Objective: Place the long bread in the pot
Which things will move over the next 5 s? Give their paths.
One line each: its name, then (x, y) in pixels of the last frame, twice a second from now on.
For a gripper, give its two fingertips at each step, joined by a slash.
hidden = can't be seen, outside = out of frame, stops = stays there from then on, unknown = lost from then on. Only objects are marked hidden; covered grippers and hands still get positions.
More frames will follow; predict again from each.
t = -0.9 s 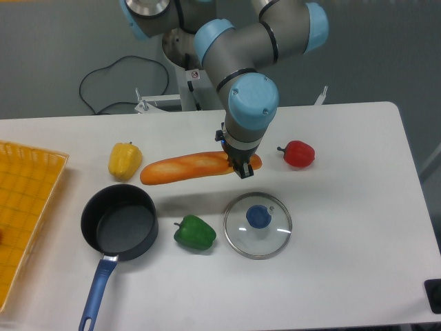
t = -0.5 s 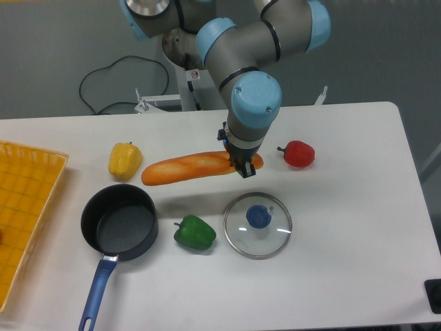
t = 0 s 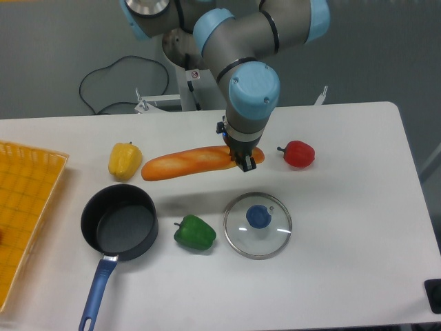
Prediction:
long bread: (200, 162) (195, 168) (186, 176) (176, 185) (165, 190) (159, 191) (154, 192) (151, 193) (148, 195) (148, 197) (147, 198)
gripper: (233, 156)/(233, 156) (227, 159)/(227, 159) (218, 165)/(218, 165) (207, 173)/(207, 173) (193, 178)/(193, 178) (188, 180)/(188, 180) (183, 180)/(183, 180) (177, 181)/(177, 181) (174, 183)/(174, 183) (173, 189)/(170, 184) (178, 199)/(163, 176)

